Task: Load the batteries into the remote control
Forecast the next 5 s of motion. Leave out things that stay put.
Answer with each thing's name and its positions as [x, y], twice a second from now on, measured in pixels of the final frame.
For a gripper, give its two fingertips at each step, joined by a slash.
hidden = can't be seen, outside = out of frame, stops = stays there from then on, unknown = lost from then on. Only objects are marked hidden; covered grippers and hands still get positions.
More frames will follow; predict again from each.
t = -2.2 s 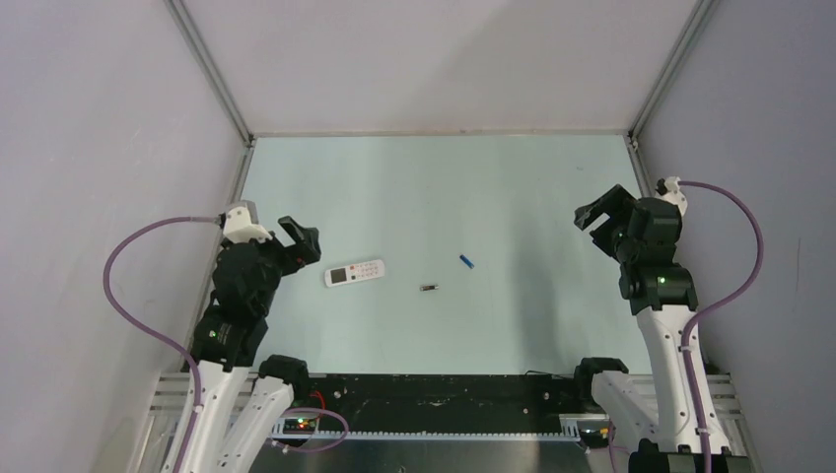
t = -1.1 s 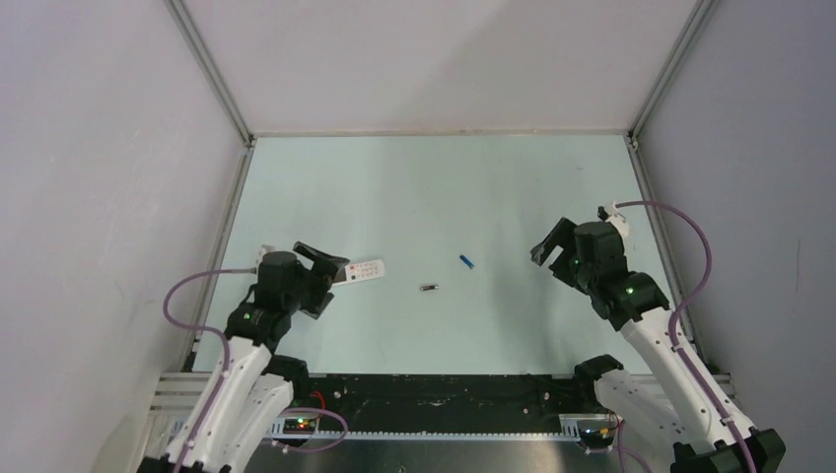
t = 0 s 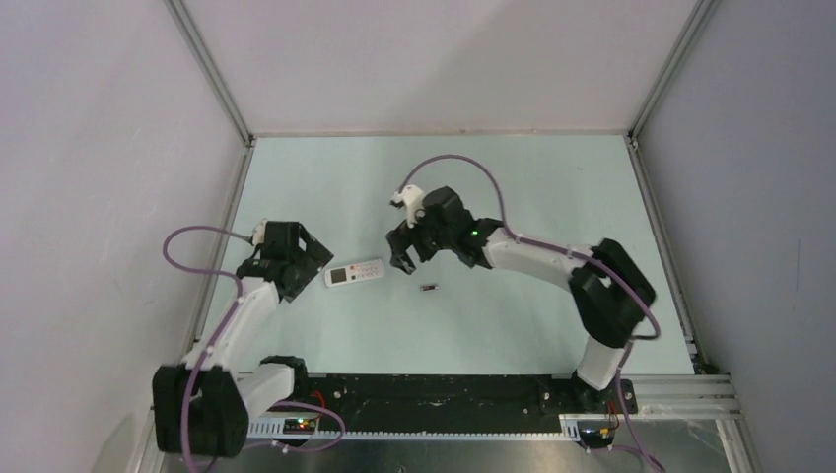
white remote control: [354, 273] [354, 273] [352, 274] [350, 271] [351, 264] [358, 230] [365, 197] [368, 181] [363, 186] [358, 200] [357, 208]
robot's left gripper: [302, 285]/[327, 258] [313, 284]/[333, 264] [303, 284]/[321, 261] [293, 287]/[308, 261] [291, 288]/[306, 261] [288, 265]/[306, 239] [320, 213]/[343, 203] [331, 188]/[347, 179] [339, 179]/[348, 170] [349, 184]/[356, 171] [352, 188]/[355, 178]
robot's right gripper: [393, 262]/[414, 239] [370, 279]/[381, 254] [371, 291]/[378, 264] [360, 285]/[367, 261] [360, 280]/[365, 265] [372, 270]/[382, 264] [376, 213]/[381, 220] [378, 188]/[373, 199] [373, 196]/[368, 208] [364, 209]/[360, 221] [363, 214]/[360, 227]

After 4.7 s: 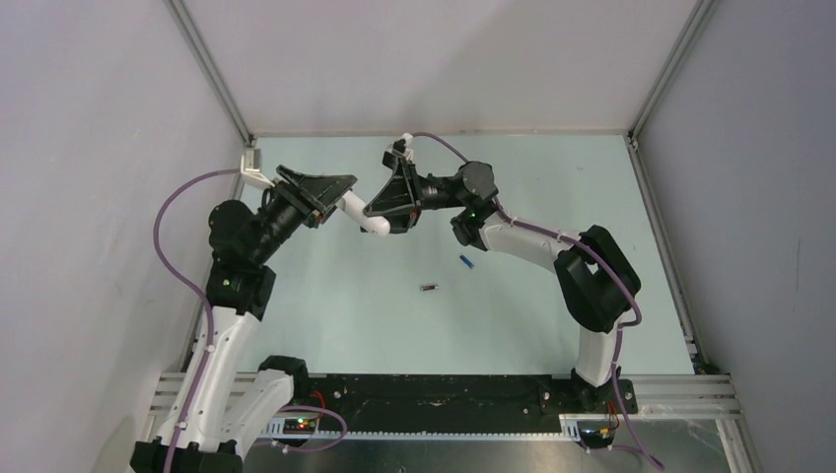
white remote control: [357, 206] [358, 210] [364, 230] [366, 235] [366, 238] [368, 225] [363, 236] [379, 232] [378, 236] [375, 236] [371, 229]
white battery cover: hidden hidden [379, 240] hidden hidden [381, 243] [378, 254] [396, 249] [395, 252] [393, 249] [390, 240]
robot's left gripper: [351, 186]/[354, 177] [351, 191]/[354, 181] [356, 207]/[359, 197] [356, 214]/[360, 203] [356, 222]/[361, 209] [354, 217]/[364, 211] [365, 222]/[372, 217] [362, 220]/[367, 216] [366, 223]/[369, 220] [367, 227]/[368, 225] [360, 218]/[362, 216]
robot's right gripper: [363, 213]/[360, 226] [362, 214]/[361, 228] [368, 222]/[377, 229] [361, 254]/[378, 244] [367, 257]/[372, 254] [367, 247]/[370, 248] [361, 256]/[363, 258] [384, 251]/[383, 253] [383, 255]/[381, 259] [381, 256]/[380, 261] [408, 231]/[423, 240]

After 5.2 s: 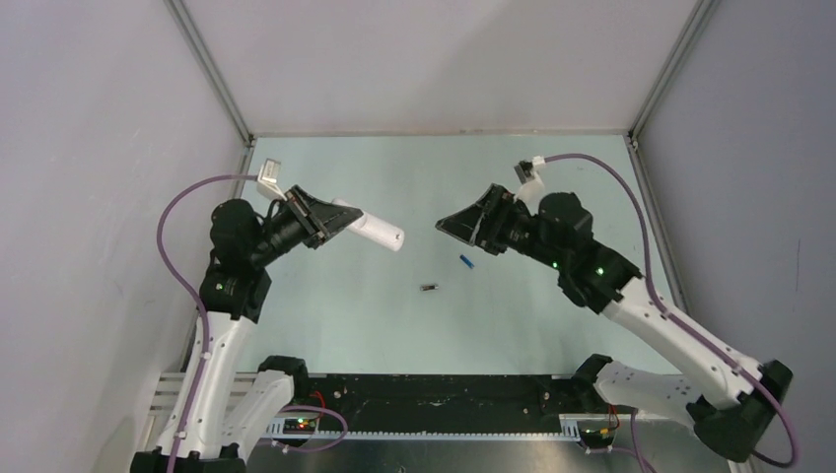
robot's right gripper: [438, 223]/[454, 230] [430, 236]/[436, 240] [412, 240]/[419, 247] [404, 243]/[409, 247] [403, 242]/[408, 247] [403, 241]/[408, 246] [391, 237]/[395, 240] [404, 235]/[413, 243] [408, 239]/[413, 244] [403, 243]/[410, 247] [398, 241]/[405, 246]

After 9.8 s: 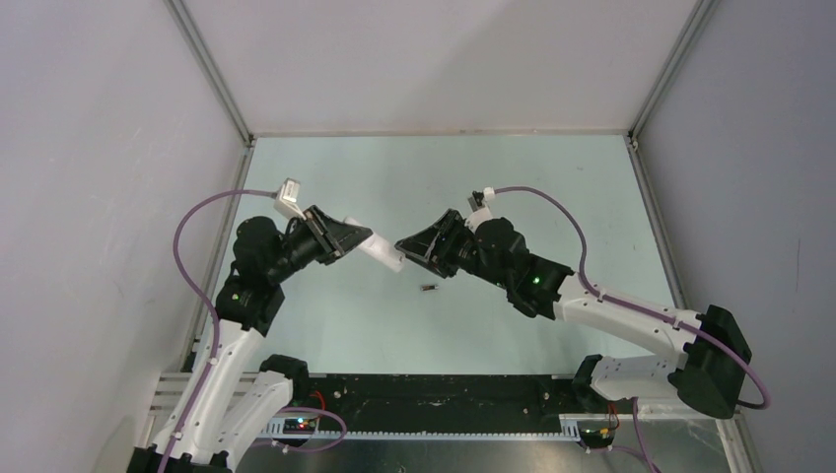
white remote control: [375, 244] [375, 246] [374, 246] [373, 246] [371, 246] [371, 244] [371, 243] [369, 243] [367, 246] [369, 254] [371, 262]
white battery cover: [389, 256] [389, 257] [388, 257] [387, 257] [386, 257] [385, 255] [385, 255] [385, 254] [384, 253] [389, 252] [401, 273]
robot's left gripper: [366, 232]/[370, 230] [366, 233]/[370, 231] [366, 233]/[370, 231] [366, 233]/[370, 231] [365, 233]/[369, 231] [364, 232]/[368, 230] [364, 229]/[368, 227] [363, 231]/[367, 229] [360, 233]/[365, 231] [364, 242]/[369, 240] [365, 251]/[371, 249]

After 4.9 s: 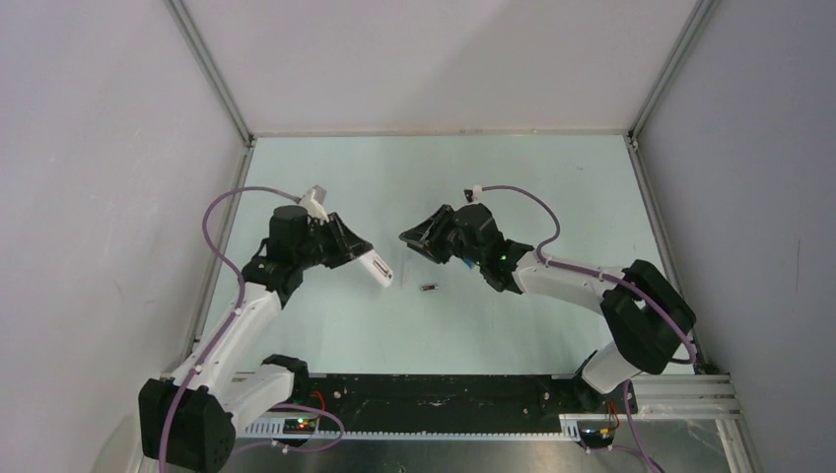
white remote control: [370, 260] [379, 273] [387, 286] [392, 289] [387, 279] [376, 275] [358, 268] [353, 268] [353, 269] [353, 268] [378, 283]
robot's left gripper: [365, 248]/[371, 246] [367, 257]/[372, 255] [391, 278]/[394, 282] [394, 279]/[397, 284] [384, 263]/[389, 265] [378, 263]/[383, 265] [351, 252]/[358, 252] [348, 256]/[355, 256] [348, 256]/[355, 256] [347, 255]/[353, 255] [377, 273]/[382, 272]
robot's right gripper: [401, 235]/[408, 242] [409, 248]/[418, 253] [429, 266]/[441, 264] [443, 265]/[458, 262] [453, 262]/[470, 259] [425, 277]/[438, 266] [416, 273]/[430, 275] [425, 281]/[435, 290] [429, 283]/[434, 291] [432, 287]/[433, 288] [427, 261]/[428, 262]

